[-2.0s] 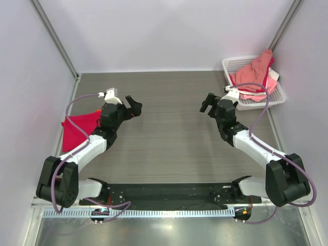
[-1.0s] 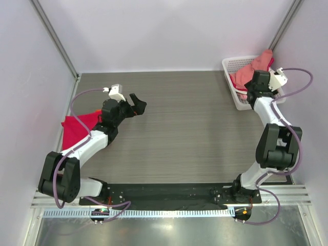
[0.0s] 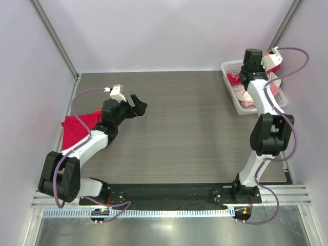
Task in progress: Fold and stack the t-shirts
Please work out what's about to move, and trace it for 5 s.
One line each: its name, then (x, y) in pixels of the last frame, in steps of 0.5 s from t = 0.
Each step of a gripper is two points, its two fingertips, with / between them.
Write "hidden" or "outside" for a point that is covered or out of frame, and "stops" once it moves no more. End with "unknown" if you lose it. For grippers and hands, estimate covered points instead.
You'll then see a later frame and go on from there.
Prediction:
salmon t-shirt: (259, 64) (249, 61) (243, 75) (206, 93) (197, 97) stops
crimson t-shirt: (254, 73) (249, 79) (242, 87) (203, 98) (195, 100) (195, 100) (209, 86) (231, 105) (234, 106) (234, 106) (238, 99)
white laundry basket: (254, 87) (251, 96) stops
cream t-shirt: (257, 88) (257, 102) (257, 102) (257, 102) (257, 102) (257, 102) (257, 102) hidden (257, 102) stops
light pink t-shirt: (260, 95) (262, 108) (262, 108) (262, 108) (262, 108) (262, 108) (262, 108) hidden (262, 108) stops
robot's right gripper: (252, 68)/(252, 70) (261, 50)/(262, 52) (253, 67)/(254, 69) (218, 73)/(225, 80) (207, 91)/(217, 95) (201, 102)/(203, 102) (222, 78)/(222, 78) (259, 74)/(267, 88) (208, 99)/(222, 104) (201, 121)/(214, 123) (218, 99)/(218, 100)

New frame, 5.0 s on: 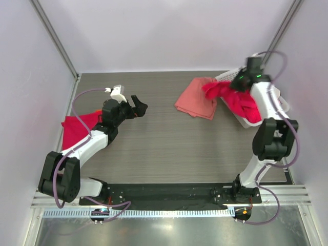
salmon t-shirt: (197, 98) (197, 98) (197, 98) (197, 98) (194, 106) (190, 117) (192, 120) stops
crimson t-shirt: (238, 99) (255, 98) stops
robot's left gripper: (132, 107)/(146, 105) (132, 107)/(146, 105) (132, 107)/(147, 105) (132, 107)/(147, 105) (132, 107)/(147, 105) (132, 107)/(146, 105) (157, 116)/(173, 120) (174, 125)/(189, 131) (178, 131)/(191, 136) (182, 135)/(191, 138) (184, 137)/(192, 141)
robot's right gripper: (230, 88)/(230, 88) (229, 79)/(238, 86) (206, 99)/(213, 102) (207, 109)/(215, 111) (202, 109)/(203, 109) (169, 125)/(181, 123) (210, 114)/(218, 117) (206, 117)/(213, 120) (204, 121)/(213, 125) (205, 121)/(211, 125) (206, 122)/(207, 122)

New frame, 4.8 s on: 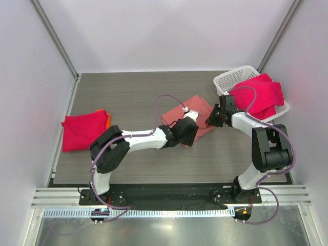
salmon t-shirt: (192, 120) (192, 120) (194, 116) (196, 116) (199, 120) (189, 123) (213, 132) (209, 125) (166, 131) (158, 133) (158, 133)
robot's left gripper: (184, 136)/(192, 140) (186, 136)/(187, 136) (173, 118)/(173, 118) (156, 83)/(156, 83) (142, 83)/(142, 83) (151, 98)/(151, 98) (206, 136)/(206, 136) (188, 119)/(188, 119) (123, 131)/(123, 131) (122, 132)/(122, 132) (113, 139)/(122, 128)
robot's right gripper: (206, 122)/(207, 123) (206, 122)/(207, 122) (209, 103)/(210, 103) (231, 64)/(232, 64) (252, 68)/(253, 68) (233, 73)/(233, 74) (264, 74)/(264, 75) (213, 65)/(214, 65) (136, 90)/(148, 89) (173, 110)/(187, 109) (212, 125)/(225, 129)

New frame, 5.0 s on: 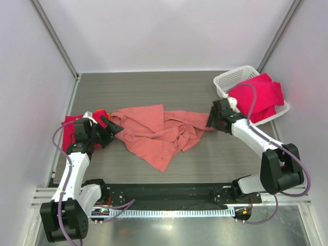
salmon t-shirt: (158, 133) (158, 133) (158, 133) (158, 133) (158, 133) (158, 132) (160, 131) (160, 123) (157, 118) stops
robot's left gripper: (114, 138)/(122, 128) (111, 143)/(120, 131) (112, 145)/(121, 134) (139, 159)/(153, 154) (163, 159)/(176, 161) (156, 170)/(167, 172) (152, 162)/(153, 162) (112, 140)/(112, 140) (92, 133)/(92, 133) (93, 134)/(93, 134) (95, 134)/(95, 133)
robot's right gripper: (210, 125)/(223, 128) (209, 123)/(218, 128) (216, 121)/(216, 121) (215, 125)/(215, 125) (215, 124)/(215, 124) (216, 124)/(216, 124) (217, 124)/(217, 124) (216, 99)/(216, 99) (196, 81)/(203, 84) (194, 109)/(200, 111) (188, 118)/(195, 119)

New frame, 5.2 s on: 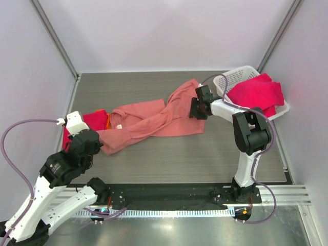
salmon t-shirt: (156, 118) (156, 118) (156, 118) (157, 120) (159, 122) (159, 122) (159, 122) (158, 121) (156, 114) (142, 102) (156, 130)
robot's left gripper: (95, 134)/(95, 134) (95, 134)/(95, 134) (97, 134)/(97, 134) (98, 133)/(98, 133) (98, 133)/(98, 133) (98, 134)/(98, 134) (98, 134)/(98, 134) (102, 134)/(102, 134) (116, 103)/(116, 103) (66, 86)/(66, 86) (73, 58)/(73, 58)
robot's right gripper: (190, 117)/(197, 118) (190, 118)/(192, 118) (193, 116)/(193, 116) (196, 139)/(197, 139) (191, 147)/(199, 148) (195, 153)/(204, 153) (192, 153)/(200, 153) (196, 147)/(196, 147) (203, 99)/(203, 99) (227, 76)/(228, 76) (240, 81)/(240, 81)

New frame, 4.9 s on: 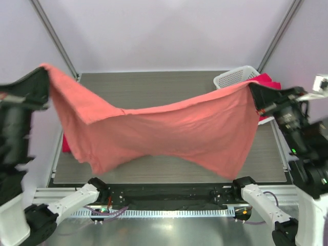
salmon t-shirt: (154, 131) (169, 128) (136, 52) (149, 81) (162, 110) (164, 112) (163, 116) (164, 111) (163, 110) (163, 113) (164, 110)
robot's left gripper: (52, 63)/(52, 63) (131, 43)/(131, 43) (77, 11)/(77, 11) (123, 108)/(123, 108) (132, 130)/(132, 130) (116, 135)/(116, 135) (116, 145)/(116, 145) (114, 128)/(114, 128) (106, 130)/(106, 130) (115, 135)/(115, 135) (116, 117)/(116, 117)
robot's right gripper: (250, 81)/(250, 81) (205, 71)/(206, 71) (218, 36)/(218, 37) (209, 105)/(209, 105) (227, 130)/(227, 130) (226, 141)/(227, 141) (223, 141)/(223, 141) (220, 128)/(220, 128) (218, 134)/(218, 134) (218, 131)/(218, 131) (216, 119)/(216, 119)

